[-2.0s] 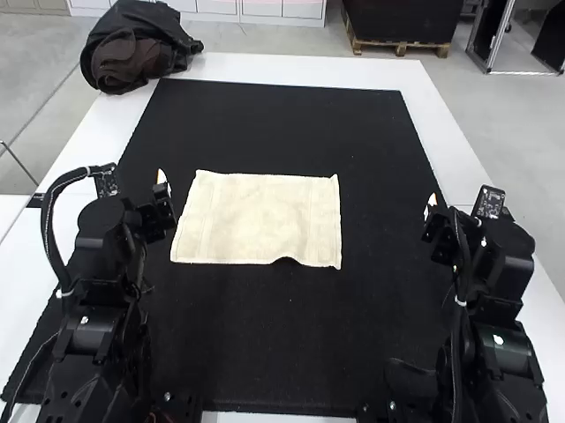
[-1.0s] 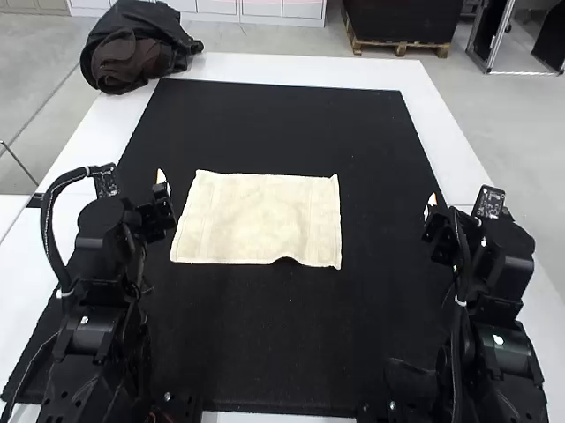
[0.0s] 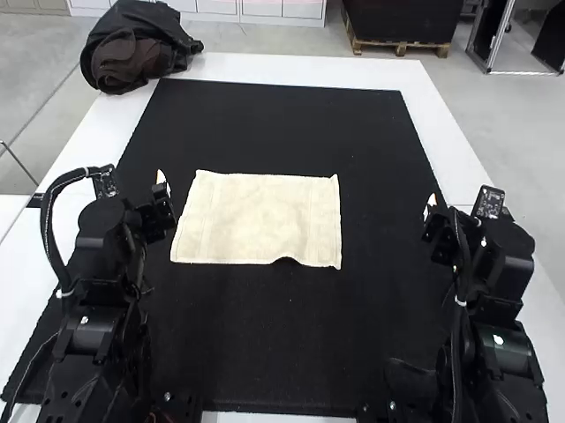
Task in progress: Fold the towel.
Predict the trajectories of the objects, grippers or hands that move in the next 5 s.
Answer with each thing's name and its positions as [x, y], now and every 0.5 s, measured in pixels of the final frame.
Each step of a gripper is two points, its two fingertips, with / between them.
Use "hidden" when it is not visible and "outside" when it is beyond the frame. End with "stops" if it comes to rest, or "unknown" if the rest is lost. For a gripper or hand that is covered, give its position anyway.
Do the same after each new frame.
robot's left gripper: [118, 195]/[160, 175] [118, 195]/[160, 175] [117, 191]/[160, 172] [108, 148]/[158, 144] [95, 52]/[154, 56] [140, 132]/[181, 135] [159, 179]/[194, 181] [163, 176]/[196, 177] [168, 183]/[199, 184] stops
robot's right gripper: [435, 196]/[481, 205] [432, 197]/[477, 205] [432, 197]/[477, 204] [444, 163]/[496, 163] [455, 76]/[512, 65] [399, 143]/[435, 140] [363, 166]/[395, 159] [347, 170]/[376, 162] [332, 182]/[359, 175] [328, 184]/[355, 178] [324, 189]/[350, 183]

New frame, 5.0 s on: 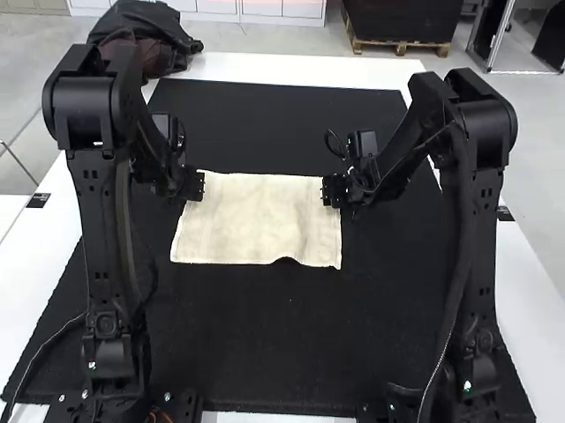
cream towel: [260, 219] [260, 219] [261, 219] [262, 213] [263, 213] [262, 216] [263, 225] [263, 234] [263, 237] [263, 240] [263, 242]
robot's left gripper: [170, 184]/[201, 185] [182, 186]/[197, 187] [195, 185]/[195, 185] [193, 167]/[193, 167] [191, 167]/[191, 167] [185, 174]/[185, 174] [183, 188]/[183, 188] [181, 198]/[181, 198] [167, 215]/[191, 217] [157, 207]/[193, 211] [155, 187]/[192, 191]
robot's right gripper: [324, 189]/[350, 183] [329, 189]/[343, 185] [332, 186]/[332, 186] [338, 172]/[338, 172] [343, 172]/[343, 172] [345, 180]/[345, 180] [348, 194]/[348, 194] [351, 212]/[351, 212] [344, 230]/[359, 228] [337, 227]/[363, 224] [331, 231]/[357, 228]

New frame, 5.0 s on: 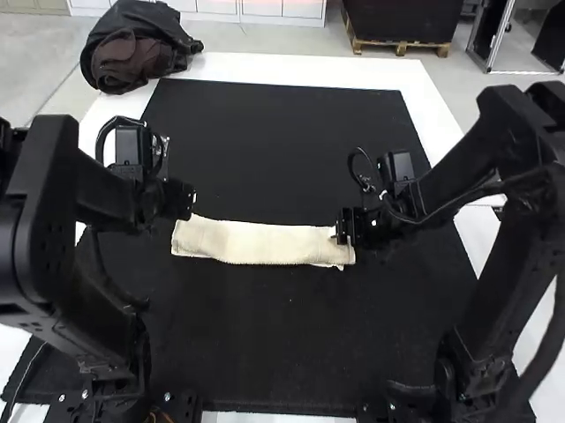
cream towel: [263, 242] [263, 242] [266, 237] [262, 229] [251, 229] [241, 231] [232, 232] [222, 233] stops
robot's left gripper: [155, 187]/[192, 191] [151, 188]/[189, 191] [138, 186]/[177, 187] [137, 184]/[176, 185] [135, 185]/[174, 186] [131, 186]/[171, 186] [107, 191]/[148, 186] stops
robot's right gripper: [331, 231]/[357, 228] [337, 238]/[338, 238] [343, 216]/[343, 216] [325, 190]/[325, 190] [292, 191]/[292, 191] [257, 200]/[257, 200] [230, 200]/[230, 200] [199, 202]/[206, 200] [183, 184]/[205, 178] [214, 201]/[214, 201] [213, 216]/[213, 216]

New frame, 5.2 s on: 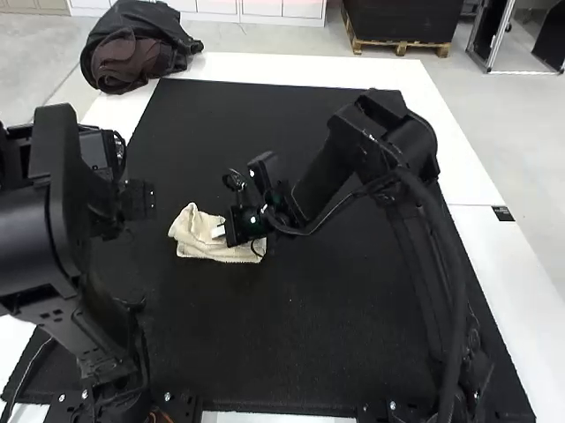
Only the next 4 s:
robot's left gripper: [107, 196]/[148, 191] [107, 197]/[148, 191] [106, 153]/[149, 149] [141, 108]/[183, 107] [119, 64]/[168, 61] [85, 60]/[144, 53] [60, 44]/[131, 46] [127, 139]/[177, 145] [139, 178]/[184, 182]
robot's right gripper: [212, 227]/[212, 227] [212, 234]/[212, 234] [241, 109]/[241, 109] [322, 33]/[328, 35] [376, 7]/[401, 20] [457, 15]/[497, 11] [479, 43]/[547, 33] [442, 168]/[492, 172] [423, 199]/[468, 201]

